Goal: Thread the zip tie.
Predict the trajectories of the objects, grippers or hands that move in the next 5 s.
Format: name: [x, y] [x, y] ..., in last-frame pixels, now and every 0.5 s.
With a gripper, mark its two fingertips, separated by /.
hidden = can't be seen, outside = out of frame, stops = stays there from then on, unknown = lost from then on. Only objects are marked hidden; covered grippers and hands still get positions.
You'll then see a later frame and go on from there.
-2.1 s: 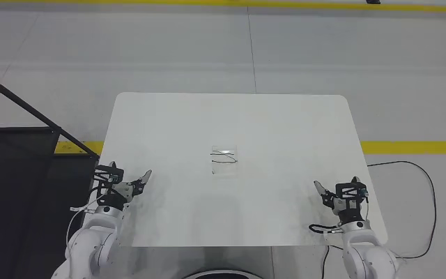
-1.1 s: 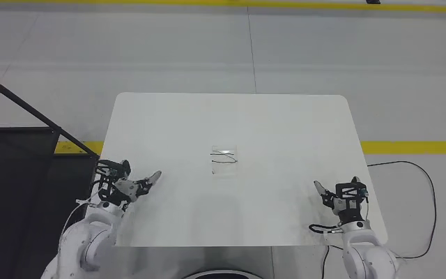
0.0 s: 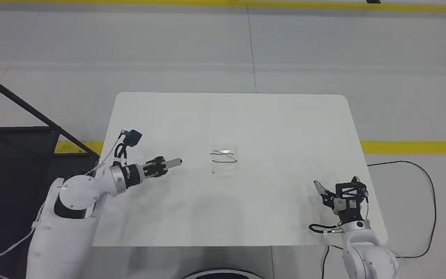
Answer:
robot's left gripper: [164, 164]/[181, 161] [180, 159]/[198, 149] [181, 160]/[199, 149] [183, 158]/[204, 148] [184, 159]/[205, 148] [188, 156]/[209, 143] [189, 156]/[210, 143] [192, 157]/[212, 143] [195, 158]/[214, 145] [200, 155]/[215, 144] [204, 154]/[218, 145]

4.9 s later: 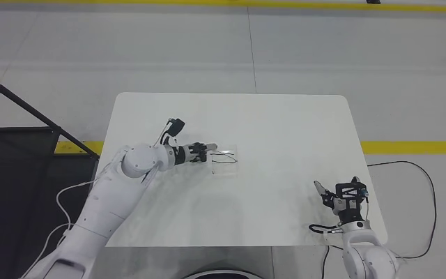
black zip tie: [222, 154] [222, 154] [222, 154] [222, 152] [221, 150] [220, 149] [219, 149] [217, 154] [219, 157] [227, 167] [229, 168]
robot's left gripper: [203, 154]/[218, 144] [208, 153]/[217, 147] [210, 154]/[216, 150] [213, 152]/[213, 152] [214, 148]/[214, 148] [208, 143]/[208, 142] [210, 150]/[210, 149] [206, 151]/[206, 151] [209, 155]/[209, 155] [218, 162]/[218, 162] [221, 164]/[221, 164]
robot's right gripper: [313, 183]/[357, 179] [313, 183]/[357, 179] [313, 183]/[357, 179] [313, 183]/[357, 179] [313, 183]/[357, 179] [313, 183]/[357, 179] [296, 185]/[335, 173] [260, 193]/[285, 166] [258, 195]/[281, 168] [262, 198]/[258, 175] [261, 191]/[258, 172]

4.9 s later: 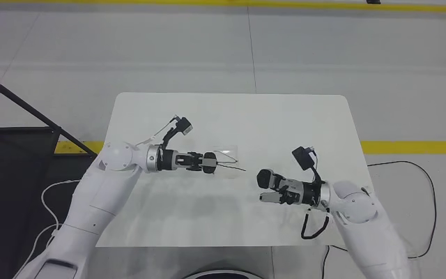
black zip tie: [228, 167] [233, 173] [234, 174] [234, 174] [235, 173] [241, 165] [243, 158] [246, 148] [243, 145] [241, 145] [239, 147]
robot's left gripper: [219, 163]/[219, 162] [223, 169]/[223, 169] [224, 169]/[224, 169] [224, 170]/[225, 170] [225, 170]/[225, 170] [222, 158]/[219, 160] [220, 157]/[209, 162] [227, 150]/[217, 157] [238, 147]/[232, 154] [238, 142]/[234, 147] [240, 139]/[237, 143]
robot's right gripper: [262, 198]/[258, 175] [256, 177]/[254, 166] [247, 180]/[245, 172] [245, 177]/[244, 173] [244, 175]/[244, 175] [248, 170]/[248, 170] [250, 161]/[249, 161] [253, 154]/[253, 154] [249, 150]/[249, 149] [246, 150]/[246, 150] [244, 152]/[244, 152]

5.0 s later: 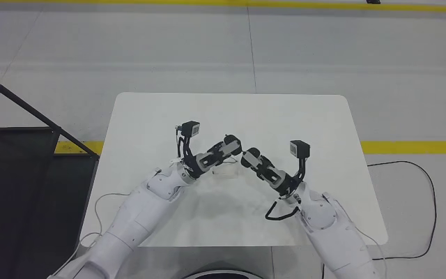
black zip tie: [239, 147] [240, 145] [239, 145] [239, 146] [239, 146] [233, 143] [208, 142] [199, 136] [184, 135] [178, 134] [174, 132]
robot's left gripper: [240, 139]/[237, 143] [240, 139]/[238, 142] [239, 139]/[238, 141] [239, 138]/[237, 140] [239, 139]/[238, 140] [236, 136]/[236, 136] [203, 135]/[203, 135] [201, 131]/[201, 131] [180, 128]/[180, 128] [181, 127]/[181, 127] [172, 126]/[172, 126]
robot's right gripper: [244, 152]/[244, 152] [245, 149]/[245, 149] [244, 150]/[244, 150] [244, 150]/[244, 150] [244, 151]/[243, 151] [247, 151]/[245, 147] [253, 159]/[258, 144] [237, 160]/[251, 145] [199, 166]/[234, 147] [198, 169]/[234, 149] [200, 166]/[229, 147]

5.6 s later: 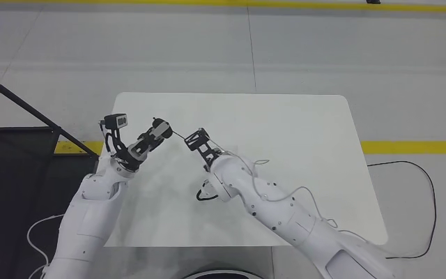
black zip tie: [169, 129] [167, 128] [174, 132] [187, 139] [196, 145] [208, 150] [217, 161] [217, 163] [217, 165] stops
black zip tie: hidden hidden hidden hidden hidden [227, 149] [225, 159] [223, 164] [222, 168] stops
robot's left gripper: [168, 122]/[168, 122] [165, 121]/[165, 121] [167, 120]/[166, 120] [196, 136]/[196, 136] [199, 138]/[199, 138] [214, 145]/[214, 145] [221, 157]/[221, 157] [223, 156]/[223, 156] [223, 164]/[223, 164] stops
robot's right gripper: [208, 160]/[218, 153] [211, 157]/[212, 157] [213, 153]/[214, 152] [219, 151]/[219, 151] [220, 151]/[220, 151] [221, 148]/[222, 147] [220, 164]/[221, 163] [217, 167]/[218, 166] [218, 179]/[218, 178] stops

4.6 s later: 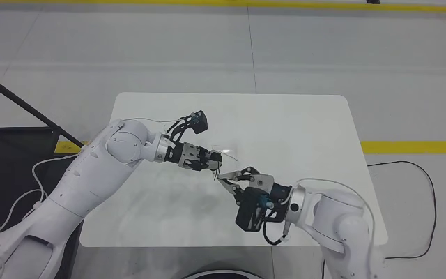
black zip tie: [219, 170] [218, 167] [219, 165] [220, 164] [220, 164] [220, 164] [220, 164] [221, 163] [223, 158] [225, 153] [225, 152]
robot's right gripper: [217, 177]/[217, 177] [217, 174]/[217, 174] [217, 171]/[217, 170] [220, 168]/[220, 168] [219, 171]/[219, 171] [218, 171]/[218, 170] [219, 169]/[220, 168] [220, 166]/[221, 165] [224, 154]/[224, 154] [229, 145]/[229, 145] [229, 144]/[230, 144]

